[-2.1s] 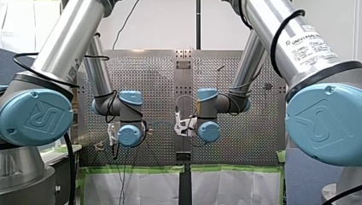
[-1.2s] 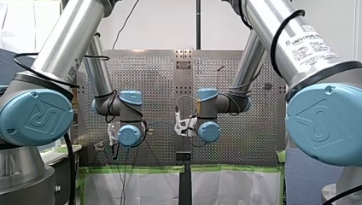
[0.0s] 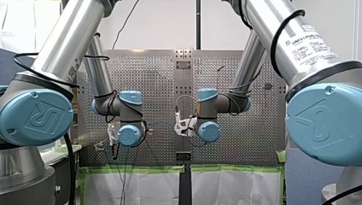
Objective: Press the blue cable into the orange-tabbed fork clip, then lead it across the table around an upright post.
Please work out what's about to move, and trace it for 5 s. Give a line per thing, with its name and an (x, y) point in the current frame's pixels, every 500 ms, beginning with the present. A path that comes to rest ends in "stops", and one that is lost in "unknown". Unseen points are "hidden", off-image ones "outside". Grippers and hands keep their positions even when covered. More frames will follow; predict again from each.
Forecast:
blue cable: (124, 165) (124, 165) (123, 166) (120, 167) (118, 168) (119, 167) (120, 168) (120, 170) stops
robot's left gripper: (142, 125) (142, 125) (142, 125) (136, 133) (134, 136) (134, 131) (131, 131) (132, 136) (132, 150) (126, 152) (129, 143)
robot's right gripper: (194, 121) (194, 121) (194, 121) (195, 140) (197, 147) (189, 130) (186, 138) (187, 145) (186, 139) (183, 138) (182, 142)

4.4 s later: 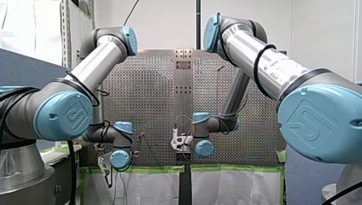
robot's left gripper: (127, 152) (128, 147) (130, 140) (130, 140) (129, 137) (128, 136) (127, 142) (127, 146) (129, 137) (129, 140) (129, 144)

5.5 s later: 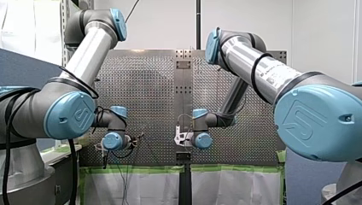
robot's left gripper: (133, 142) (134, 142) (136, 142) (145, 142) (149, 138) (154, 144) (153, 144) (155, 152) (158, 142) (158, 136) (155, 136)

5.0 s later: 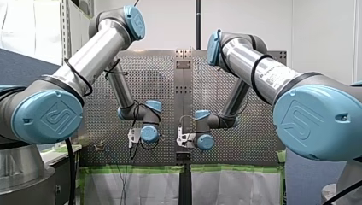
blue cable: (126, 166) (126, 166) (126, 165) (126, 165) (126, 165) (126, 165) (128, 161) (131, 156) (132, 154) (133, 152) (134, 149)
robot's left gripper: (155, 136) (154, 143) (155, 136) (153, 138) (151, 138) (153, 139) (161, 125) (163, 109) (165, 107) (168, 105) (172, 100)
robot's right gripper: (190, 138) (190, 139) (190, 139) (191, 139) (191, 140) (191, 139) (192, 126) (194, 114) (197, 100) (201, 91) (202, 85)

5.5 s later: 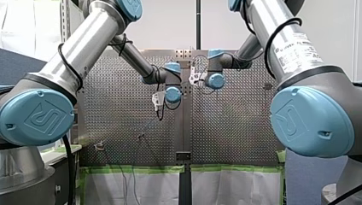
blue cable: (136, 147) (137, 145) (138, 142) (139, 140) (140, 138) (141, 136) (142, 135) (143, 133) (144, 132) (145, 131) (147, 130)
robot's left gripper: (176, 96) (179, 92) (180, 89) (181, 85) (182, 79) (185, 72) (188, 67) (190, 64) (194, 63) (197, 66) (199, 70)
robot's right gripper: (204, 79) (204, 76) (204, 72) (204, 68) (206, 57) (211, 56) (216, 54) (223, 52) (229, 53) (236, 55) (239, 62)

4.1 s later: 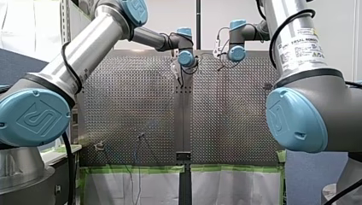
blue cable: (144, 132) (146, 131) (147, 130) (148, 129) (149, 128) (150, 127) (150, 126) (152, 125) (154, 123) (157, 122) (160, 121)
robot's left gripper: (194, 62) (197, 66) (199, 71) (199, 77) (199, 78) (199, 78) (199, 80) (198, 83) stops
robot's right gripper: (230, 53) (236, 56) (239, 63) (239, 70) (239, 77) (240, 84) (241, 82) (241, 88) (243, 94) (247, 104) (249, 108)

